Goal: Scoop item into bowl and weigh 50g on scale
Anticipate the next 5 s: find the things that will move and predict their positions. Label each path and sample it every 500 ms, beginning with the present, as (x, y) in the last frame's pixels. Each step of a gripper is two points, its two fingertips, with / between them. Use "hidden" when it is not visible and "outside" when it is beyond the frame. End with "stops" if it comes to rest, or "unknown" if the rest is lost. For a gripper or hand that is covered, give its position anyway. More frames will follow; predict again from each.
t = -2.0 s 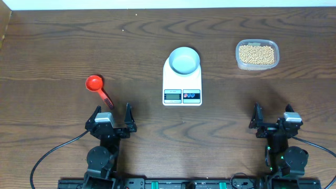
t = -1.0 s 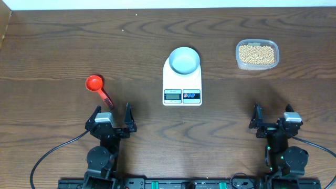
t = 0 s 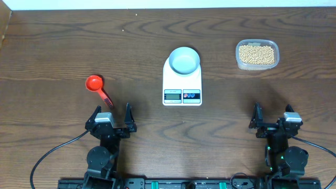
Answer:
robot's left gripper: (100, 107)/(128, 106) (100, 107)/(128, 106) (100, 107)/(128, 106) (100, 107)/(128, 106) (100, 107)/(128, 106) (100, 107)/(128, 106) (100, 107)/(128, 106) (100, 107)/(128, 106) (100, 107)/(128, 106) (99, 105)/(127, 104) (99, 79)/(129, 78)

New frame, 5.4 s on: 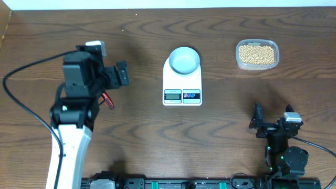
red measuring scoop: (98, 90) (98, 90) (98, 90) (98, 90) (98, 90) (99, 89) (99, 81) (98, 78) (101, 78) stops
robot's left gripper: (97, 64)/(125, 63) (106, 70)/(131, 68) (82, 81)/(103, 71) (75, 84)/(89, 75) (82, 86)/(91, 80) (85, 87)/(92, 83) (86, 78)/(87, 78) (85, 74)/(85, 74) (89, 73)/(91, 72) (85, 73)/(95, 70) (87, 72)/(95, 70)

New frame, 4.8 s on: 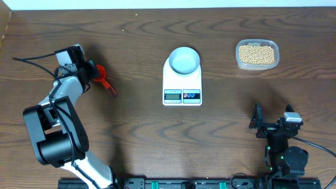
red measuring scoop: (102, 79) (103, 76) (104, 64) (107, 40) (127, 36) (136, 35) (146, 34) (160, 38) (176, 43) stops
robot's left gripper: (84, 69)/(94, 66) (89, 73)/(94, 71) (89, 68)/(90, 67) (93, 39)/(94, 38) (114, 37)/(114, 36) (128, 34)/(128, 33) (136, 34)/(136, 34) (142, 36)/(142, 35) (164, 41)/(164, 40) stops
robot's right gripper: (256, 104)/(286, 106) (256, 104)/(286, 106) (256, 104)/(286, 106) (256, 104)/(286, 106) (257, 104)/(286, 106) (248, 104)/(276, 100) (243, 79)/(270, 70) (219, 41)/(235, 28) (195, 49)/(204, 38) (183, 46)/(189, 43) (184, 45)/(188, 44)

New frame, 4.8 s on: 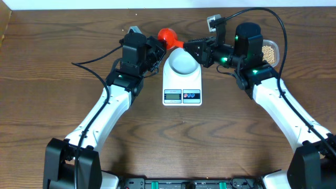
red measuring scoop: (176, 42) (176, 42) (178, 42) (188, 37) (211, 30) (225, 30) (226, 31) (234, 32) (246, 34) (253, 37) (254, 39)
robot's left gripper: (164, 42)/(165, 41) (165, 42)/(166, 42) (165, 43)/(166, 42) (164, 45)/(168, 39) (164, 45)/(170, 43) (172, 60)/(179, 60) (154, 53)/(174, 53) (148, 53)/(173, 53) (162, 72)/(184, 75) (176, 93)/(200, 92) (182, 92)/(205, 90)
robot's right gripper: (184, 45)/(188, 44) (184, 45)/(188, 44) (186, 45)/(186, 45) (193, 41)/(193, 41) (218, 33)/(218, 33) (233, 34)/(233, 34) (234, 34)/(234, 34) (242, 34)/(242, 34) (253, 39)/(253, 39) (257, 40)/(257, 40) (257, 43)/(257, 43)

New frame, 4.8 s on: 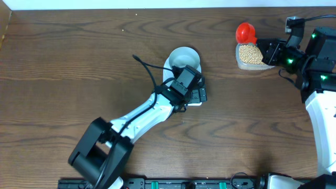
red measuring scoop: (254, 38) (254, 40) (254, 41) (255, 42) (255, 42) (255, 43) (255, 44) (255, 44) (255, 43) (255, 47) (257, 48)
robot's left gripper: (181, 93)/(203, 91) (185, 90)/(207, 90) (186, 93)/(209, 94) (186, 93)/(209, 94) (187, 93)/(209, 95) (187, 94)/(209, 95) (187, 94)/(209, 96) (190, 94)/(212, 95) (196, 76)/(220, 83) (170, 78)/(196, 86) (151, 72)/(174, 83)
robot's right gripper: (257, 41)/(257, 41) (258, 44)/(258, 44) (258, 45)/(258, 45) (258, 45)/(258, 45) (258, 45)/(258, 45) (258, 46)/(258, 46) (258, 46)/(258, 46) (258, 47)/(258, 47) (258, 46)/(258, 46) (258, 50)/(258, 50) (260, 50)/(260, 50)

